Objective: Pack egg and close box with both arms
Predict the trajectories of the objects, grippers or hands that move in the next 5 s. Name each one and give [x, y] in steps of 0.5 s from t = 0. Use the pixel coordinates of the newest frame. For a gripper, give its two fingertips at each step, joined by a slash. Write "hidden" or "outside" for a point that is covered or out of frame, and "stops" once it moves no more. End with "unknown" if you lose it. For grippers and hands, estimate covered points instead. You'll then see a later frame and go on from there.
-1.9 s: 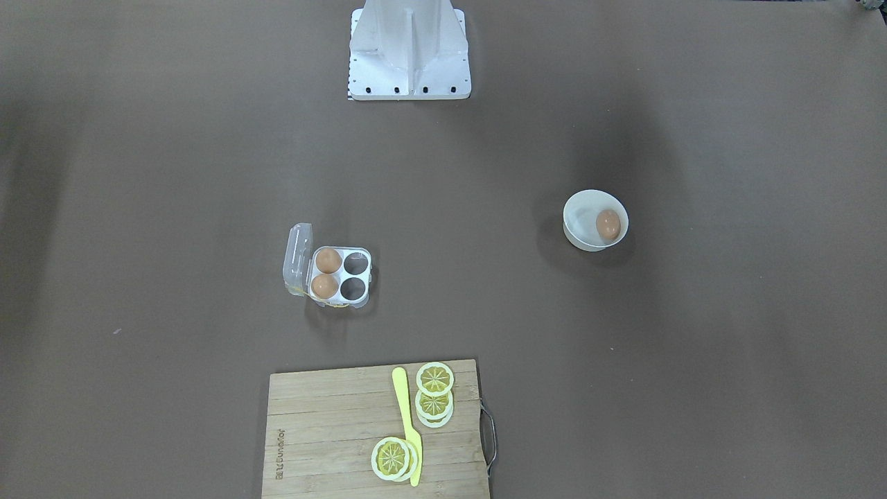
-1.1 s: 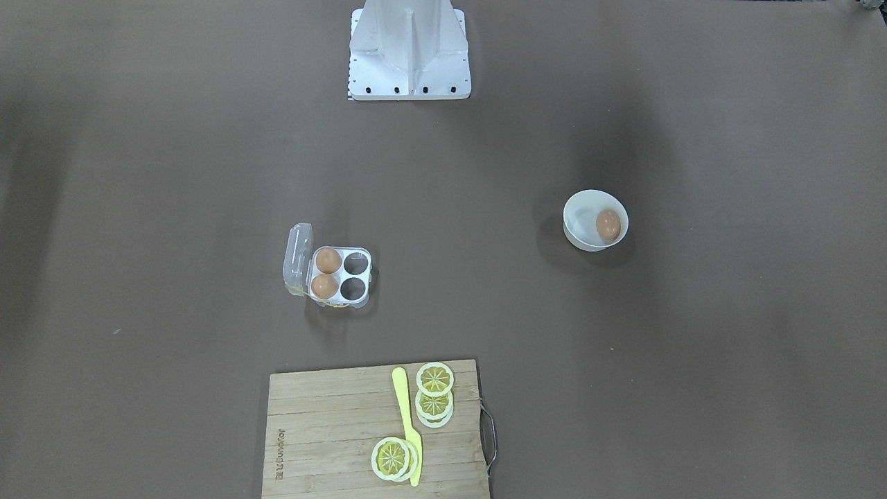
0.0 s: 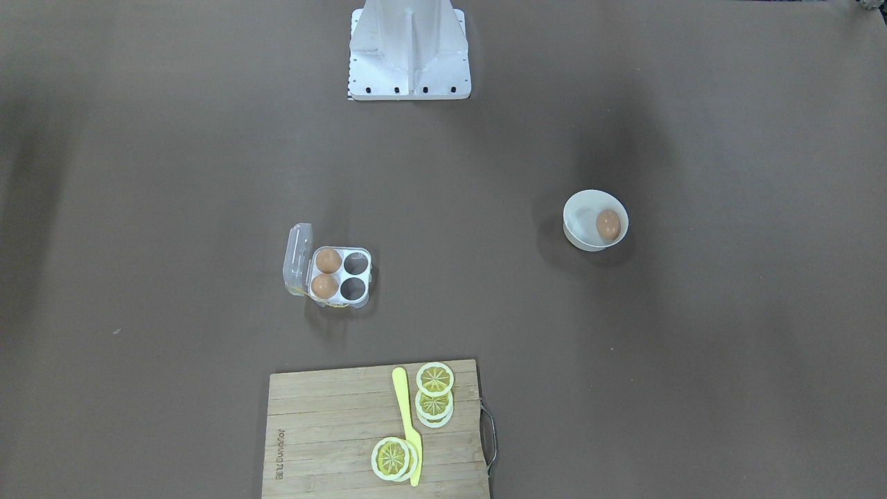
robot's left gripper: outside outside outside outside outside [838, 190]/[787, 189] [694, 207]/[645, 206] [634, 214]/[595, 213] [624, 219]/[593, 219] stops

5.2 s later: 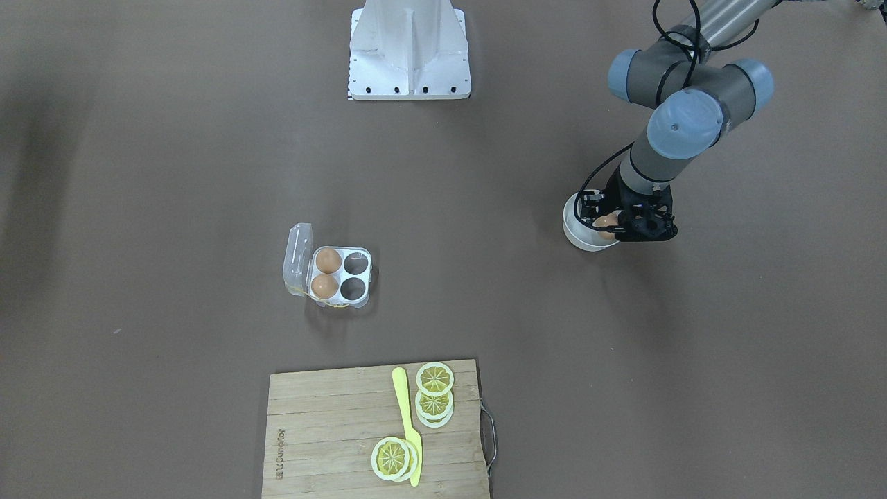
brown egg: [608, 225] [607, 225] [606, 225] [584, 224] [557, 223] [528, 223] [481, 241] [434, 259] [394, 271] [369, 272] [349, 273]
robot's left gripper: [618, 222]/[588, 223] [619, 224]/[589, 225] [617, 225]/[590, 226] [612, 224]/[590, 225] [595, 217]/[573, 216] [541, 224]/[517, 220] [476, 252]/[450, 247] [432, 271]/[407, 265] [406, 280]/[382, 272] [376, 290]/[353, 276] [360, 279]/[338, 264]

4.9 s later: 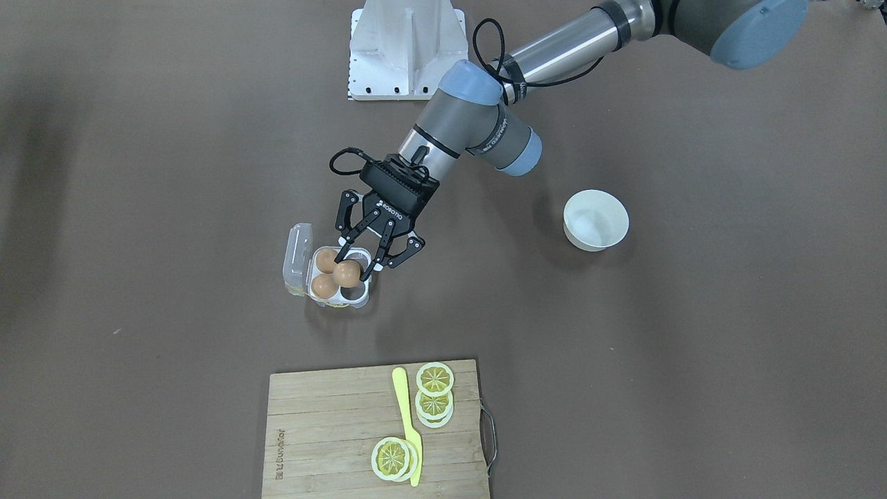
robot's left gripper: [360, 280]/[338, 264] [367, 277]/[345, 263] [364, 271]/[344, 258] [362, 266]/[342, 253] [361, 264]/[341, 251] [373, 265]/[333, 238] [377, 276]/[341, 255] [481, 309]/[471, 305] [671, 334]/[627, 324] [830, 307]/[779, 303] outside/[869, 270]
robot's right gripper: outside outside outside outside outside outside outside outside [136, 261]/[74, 267] [230, 254]/[174, 259] [252, 271]/[237, 272]

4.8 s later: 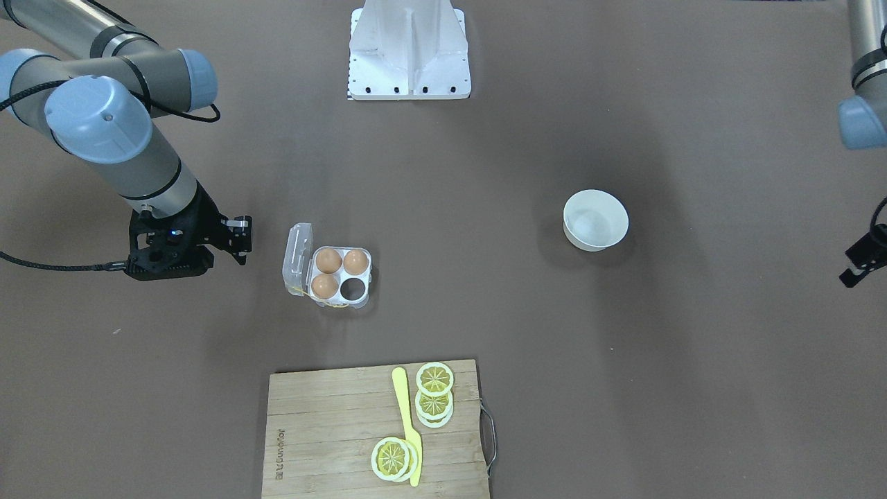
clear plastic egg box lid: [298, 259] [314, 264] [331, 269] [338, 272] stops
robot's left gripper: outside/[845, 285] outside/[875, 259] outside/[873, 254] outside/[867, 247] outside/[862, 224] outside/[857, 211] outside/[874, 197] outside outside outside outside
robot's right gripper: [244, 260]/[209, 263] [263, 276]/[263, 276] [307, 269]/[307, 269] [281, 264]/[281, 264] [106, 274]/[106, 274] outside outside outside outside outside outside

